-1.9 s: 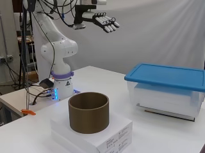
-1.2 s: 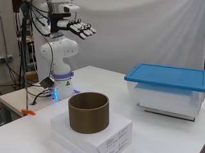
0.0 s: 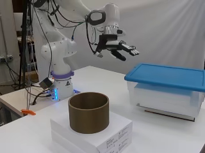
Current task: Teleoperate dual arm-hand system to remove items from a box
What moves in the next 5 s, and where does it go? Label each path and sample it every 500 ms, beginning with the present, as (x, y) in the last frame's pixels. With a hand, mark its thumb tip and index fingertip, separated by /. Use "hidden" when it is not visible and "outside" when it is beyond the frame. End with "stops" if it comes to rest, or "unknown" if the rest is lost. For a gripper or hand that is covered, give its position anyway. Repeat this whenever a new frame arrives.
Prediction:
blue plastic lid: (170, 76) (170, 76) (172, 78) (174, 75) (179, 69) (193, 74) (196, 75) (196, 75) hidden hidden hidden
five-fingered robot hand: (125, 60)/(139, 53) (127, 70)/(146, 60) (130, 72)/(151, 69) (132, 68)/(153, 67) (139, 55)/(157, 51) (154, 49)/(168, 47) (143, 53)/(154, 56) (143, 66)/(153, 70) (167, 71)/(186, 75) (154, 66)/(171, 72) (153, 73)/(169, 76)

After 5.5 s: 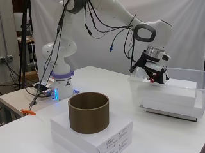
red snack packet: (158, 79) (156, 41) (103, 31) (96, 57) (88, 84) (92, 95) (97, 106) stops
five-fingered robot hand: (153, 79)/(167, 79) (151, 39)/(164, 36) (97, 31)/(112, 26) (90, 58)/(106, 53) (84, 85)/(100, 80) (95, 62)/(110, 59) (106, 39)/(120, 39) (105, 11)/(121, 11) (112, 18)/(126, 16) (116, 21)/(130, 16) (117, 22)/(133, 16)

